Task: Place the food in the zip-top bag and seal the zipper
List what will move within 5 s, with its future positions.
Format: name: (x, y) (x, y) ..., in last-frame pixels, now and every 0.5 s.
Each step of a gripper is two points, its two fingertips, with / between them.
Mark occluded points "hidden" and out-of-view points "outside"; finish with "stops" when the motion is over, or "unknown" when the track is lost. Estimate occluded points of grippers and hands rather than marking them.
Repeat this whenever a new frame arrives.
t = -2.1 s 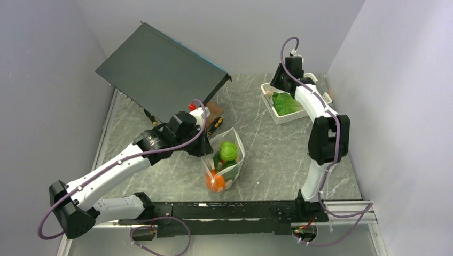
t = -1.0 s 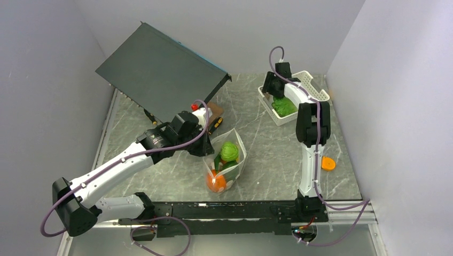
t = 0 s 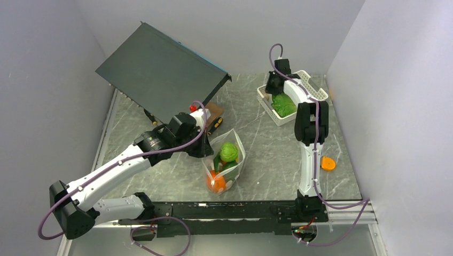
beige garlic bulb: (267, 95) (267, 97) (268, 100) (269, 101) (270, 101) (269, 102) (269, 103) (269, 101) (269, 97) (267, 99) (243, 122)
robot's right gripper: (267, 92)/(267, 92) (263, 94)/(271, 96) (261, 97)/(272, 99) (264, 97)/(277, 98) (267, 89)/(274, 90) (264, 99)/(273, 100) (263, 104)/(271, 105) (263, 103)/(270, 104) (266, 91)/(273, 92) (262, 94)/(268, 96) (239, 115)/(246, 113)

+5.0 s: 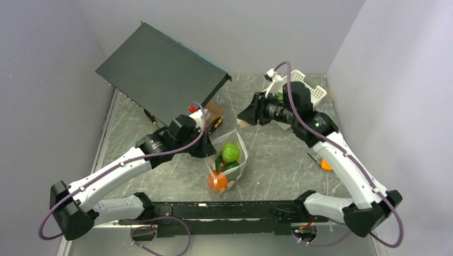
clear zip-top bag: (226, 162) (224, 163) (224, 163) (223, 161) (223, 161) (225, 162) (219, 159) (220, 155) (220, 153) (213, 157) (204, 161)
beige garlic bulb: (243, 122) (218, 162) (221, 163) (221, 164) (223, 164) (225, 164) (221, 161) (222, 157) (222, 156) (213, 159) (205, 163)
round orange fruit: (218, 182) (217, 183) (217, 183) (218, 182) (217, 182) (219, 183) (217, 182) (222, 179) (225, 175) (226, 172) (223, 170)
round green vegetable: (231, 152) (229, 153) (229, 153) (227, 152) (228, 152) (230, 153) (224, 150) (222, 146) (219, 144) (207, 148) (196, 156)
robot's left gripper: (215, 152)/(215, 152) (213, 153)/(213, 153) (214, 153)/(214, 153) (212, 152)/(212, 152) (213, 148)/(213, 148) (213, 148)/(213, 148) (201, 143)/(213, 145) (200, 138)/(206, 155) (224, 155)/(223, 172) (219, 173)/(219, 175) (215, 176)/(215, 176)
robot's right gripper: (238, 116)/(245, 114) (212, 157)/(218, 152) (208, 162)/(221, 152) (206, 187)/(223, 168) (203, 188)/(223, 177) (218, 176)/(219, 175) (213, 181)/(214, 180) (222, 170)/(222, 169) (225, 170)/(225, 169) (225, 169)/(225, 168) (214, 163)/(215, 162)

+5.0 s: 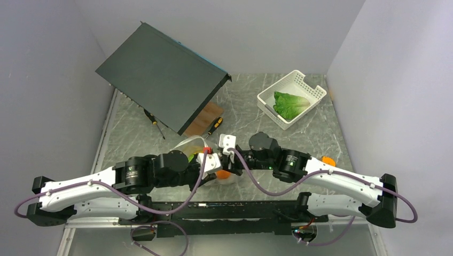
round green vegetable: (196, 156) (190, 160) (190, 161) (191, 162) (194, 164) (196, 164) (195, 166) (194, 168) stops
robot's left gripper: (216, 177)/(216, 177) (217, 169)/(217, 169) (220, 168)/(220, 168) (210, 156)/(217, 164) (217, 134)/(228, 145) (227, 149)/(230, 155) (229, 156)/(230, 157) (226, 158)/(226, 158) (225, 152)/(228, 158) (226, 156)/(226, 156) (225, 155)/(225, 155)
robot's right gripper: (215, 164)/(215, 163) (220, 160)/(223, 151) (224, 166)/(230, 152) (227, 156)/(227, 156) (227, 160)/(227, 160) (229, 160)/(229, 160) (229, 161)/(229, 161) (224, 162)/(224, 160) (224, 162)/(224, 162) (223, 162)/(223, 161) (221, 158)/(221, 158)

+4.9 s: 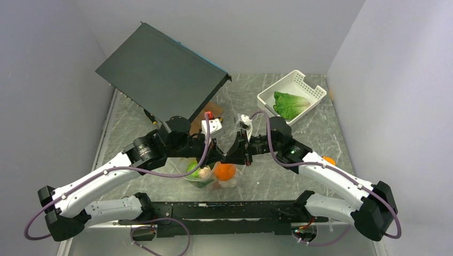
clear zip-top bag: (206, 168) (207, 169) (203, 173) (202, 175) (202, 176) (205, 172) (211, 167) (216, 164) (220, 163) (224, 162) (252, 139)
beige garlic bulb: (205, 173) (207, 171) (201, 175) (199, 176) (200, 177) (202, 171) (206, 164) (211, 160) (216, 159) (222, 156) (252, 129)
round orange fruit: (225, 171) (225, 166) (217, 167) (216, 168) (216, 169) (219, 165) (223, 158) (228, 156) (233, 155) (238, 155) (260, 142)
round green vegetable: (195, 170) (194, 173) (188, 180) (187, 183) (188, 183) (191, 180) (195, 175) (200, 171) (205, 169) (211, 166) (241, 131)
robot's left gripper: (225, 157)/(225, 157) (219, 154)/(219, 154) (207, 159)/(207, 159) (209, 161)/(209, 161) (210, 161)/(210, 161) (208, 159)/(208, 159) (205, 157)/(205, 157) (200, 158)/(200, 158) (193, 162)/(193, 162) (185, 166)/(187, 168) (174, 158)/(185, 166)
robot's right gripper: (220, 161)/(220, 161) (227, 152)/(227, 152) (227, 151)/(228, 149) (221, 161)/(220, 147) (213, 163)/(211, 157) (210, 155)/(210, 155) (223, 142)/(223, 142) (230, 138)/(230, 138) (238, 136)/(238, 136) (242, 138)/(242, 138) (260, 124)/(260, 124)

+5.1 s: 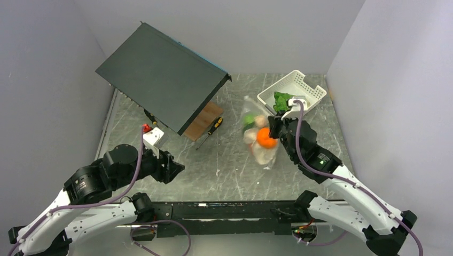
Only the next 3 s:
clear zip-top bag: (260, 133) (259, 144) (249, 151) (241, 155) stops
beige garlic bulb: (261, 121) (249, 138) (236, 147) (226, 154) stops
round orange fruit: (267, 138) (252, 151) (244, 161) (237, 168) stops
round green vegetable: (250, 121) (252, 135) (242, 141) (235, 145) stops
robot's left gripper: (174, 157)/(184, 166) (177, 160)/(188, 169) (175, 160)/(187, 169) (173, 159)/(188, 170) (146, 143)/(163, 155) (115, 140)/(131, 153) (116, 140)/(133, 152)
robot's right gripper: (270, 116)/(270, 116) (235, 140)/(235, 140) (220, 159)/(220, 159) (214, 161)/(224, 152) (237, 121)/(260, 111) (283, 102)/(309, 101) (284, 104)/(311, 104)

